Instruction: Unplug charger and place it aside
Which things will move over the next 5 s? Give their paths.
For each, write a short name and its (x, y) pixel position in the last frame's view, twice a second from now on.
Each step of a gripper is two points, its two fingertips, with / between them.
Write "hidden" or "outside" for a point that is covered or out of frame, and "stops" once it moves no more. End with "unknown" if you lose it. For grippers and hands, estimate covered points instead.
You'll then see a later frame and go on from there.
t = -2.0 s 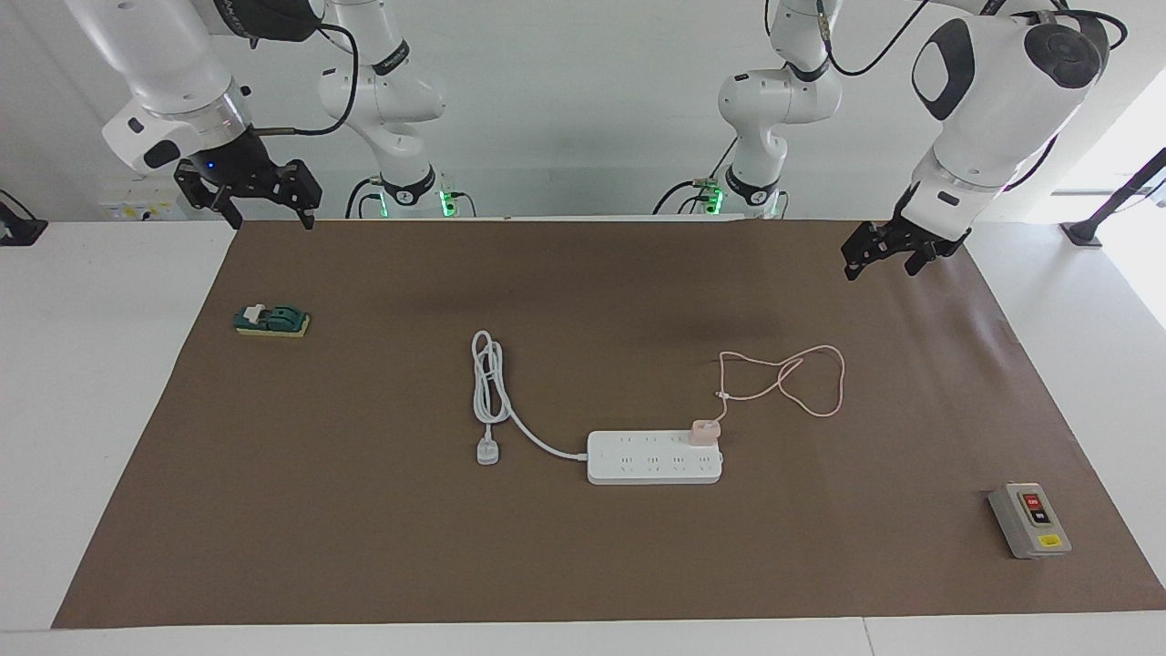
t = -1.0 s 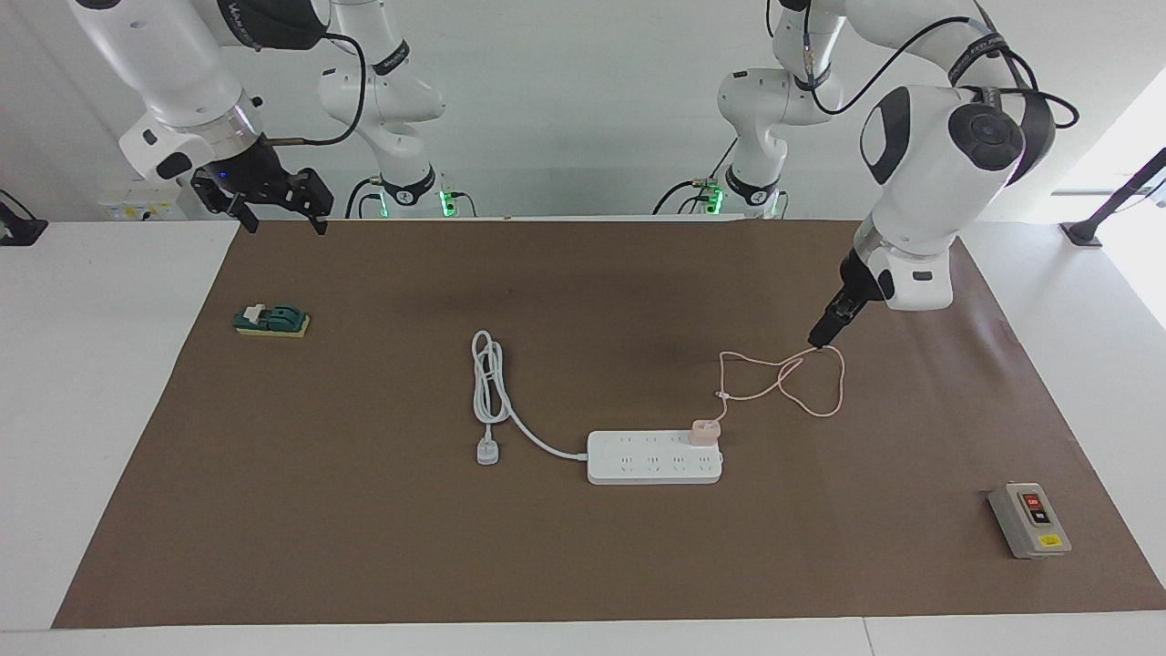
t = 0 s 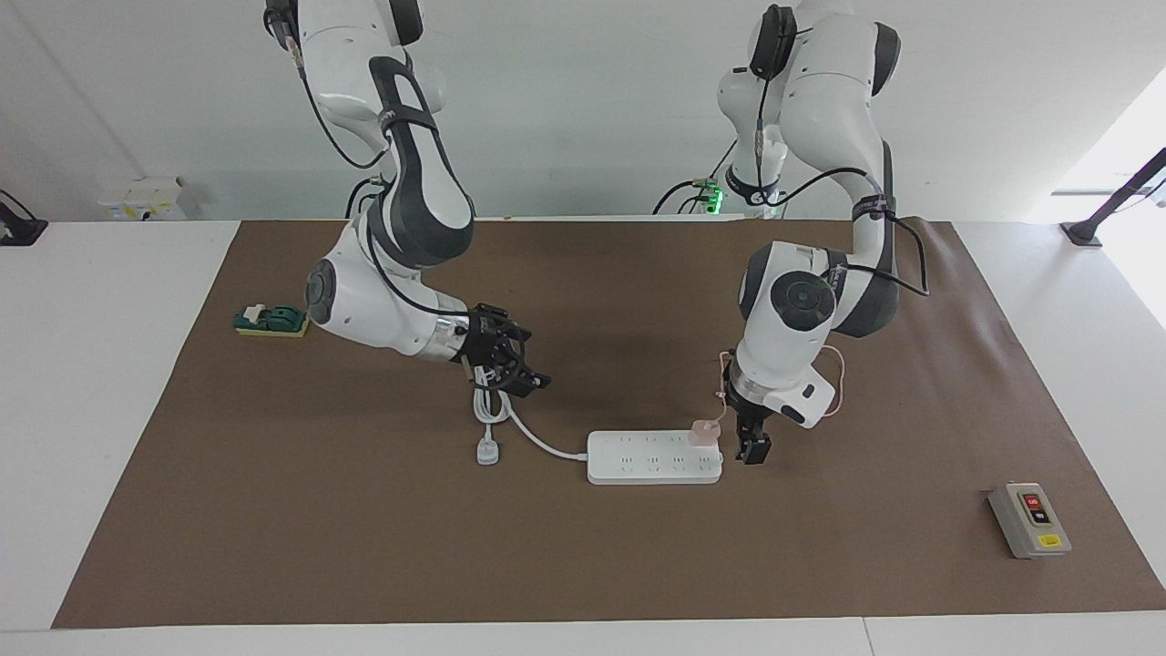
pink charger with cable: (705, 432) (705, 432) (705, 432) (705, 432) (705, 432) (705, 432) (703, 430) (703, 430) (716, 422) (748, 403) (793, 374)
robot's left gripper: (746, 455)/(733, 406) (736, 456)/(723, 407) (722, 451)/(710, 403) (717, 450)/(706, 402) (714, 449)/(703, 401) (712, 446)/(703, 409) (710, 442)/(706, 425) (710, 442)/(706, 425) (717, 434)/(713, 417) (746, 417)/(743, 399) (832, 366)/(841, 351)
robot's right gripper: (526, 338)/(544, 380) (573, 354)/(587, 400) (588, 391)/(595, 442) (599, 422)/(605, 473) (611, 430)/(617, 479) (616, 435)/(622, 482) stops

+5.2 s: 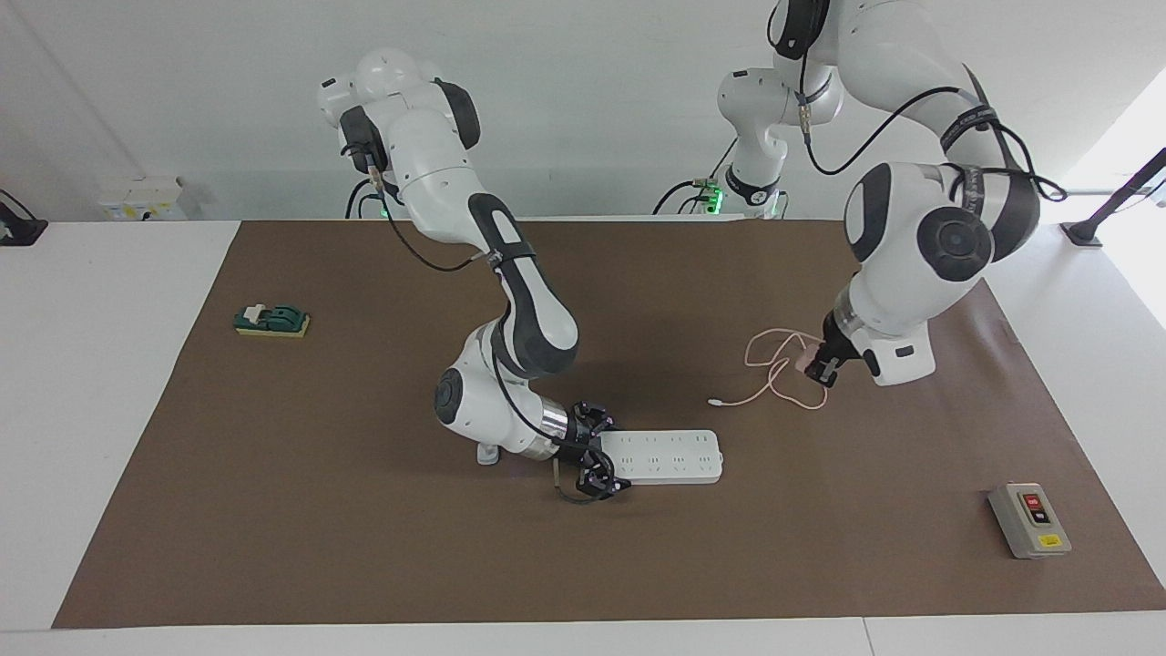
pink charger with cable: (811, 363) (895, 339) (855, 344) (846, 356) (838, 360) (829, 366) stops
robot's left gripper: (867, 356)/(878, 343) (891, 341)/(907, 335) (849, 344)/(866, 341) (851, 348)/(895, 344) (870, 346)/(919, 340) (893, 312)/(949, 306) (897, 295)/(953, 284) (877, 284)/(932, 273) stops
robot's right gripper: (617, 434)/(623, 483) (582, 435)/(585, 485) (484, 406)/(496, 453) (353, 361)/(393, 387) (263, 332)/(323, 333) (199, 257)/(266, 252) (229, 244)/(296, 239) stops

